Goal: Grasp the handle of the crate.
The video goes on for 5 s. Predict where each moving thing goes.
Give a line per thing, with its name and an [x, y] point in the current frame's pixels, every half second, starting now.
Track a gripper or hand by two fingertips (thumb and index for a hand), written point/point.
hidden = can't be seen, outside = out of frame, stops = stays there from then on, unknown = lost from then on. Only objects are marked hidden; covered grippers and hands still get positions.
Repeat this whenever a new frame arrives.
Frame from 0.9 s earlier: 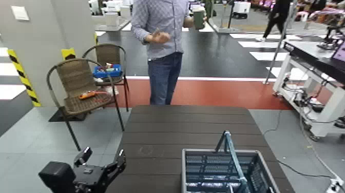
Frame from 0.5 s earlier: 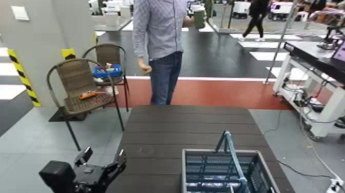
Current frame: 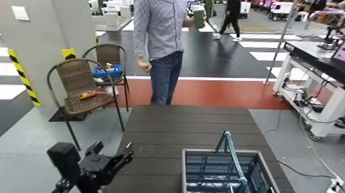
hand on the left: [150, 66]/[148, 70] [146, 73]/[143, 77] stops
robot's left gripper: [102, 146]/[131, 147] [130, 141]/[151, 139] [155, 145]/[169, 136] [182, 149]/[194, 135] [200, 154]/[212, 138] [213, 160]/[227, 143] [224, 167]/[239, 149] [231, 170]/[244, 151] [234, 170]/[247, 152] [240, 162]/[245, 155] [242, 159]/[243, 158]
robot's right gripper: [231, 192]/outside [230, 191]/[269, 192] [228, 191]/[268, 191] [227, 191]/[266, 190] [226, 190]/[265, 189] [224, 189]/[263, 188] [223, 188]/[261, 187] stops

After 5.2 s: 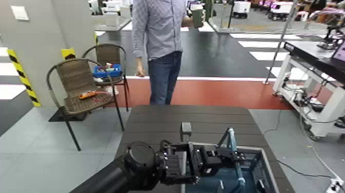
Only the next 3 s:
blue-grey plastic crate with handle: [227, 175] [219, 166] [205, 158] [195, 164] [186, 171] [182, 178] [180, 186]
hand on the left: [144, 73]/[142, 77] [160, 66]/[158, 70] [177, 52]/[181, 61] [156, 67]/[157, 74] [135, 82]/[133, 86] [141, 82]/[138, 86] [154, 78]/[151, 82]
hand on the right: [191, 17]/[203, 15] [190, 18]/[203, 17] [187, 20]/[200, 19] [189, 23]/[202, 20] [190, 26]/[204, 21] [200, 28]/[215, 24] [213, 29]/[229, 26]
robot's left gripper: [242, 159]/[243, 157] [236, 150]/[237, 148] [221, 137]/[222, 136] [201, 134]/[202, 132] [196, 145]/[197, 143] [191, 163]/[191, 161] [192, 175]/[192, 172]
robot's right gripper: [221, 187]/[260, 186] [221, 187]/[260, 186] [223, 188]/[261, 186] [225, 189]/[264, 188] [229, 189]/[268, 190] [231, 189]/[271, 191] [231, 190]/[272, 192]

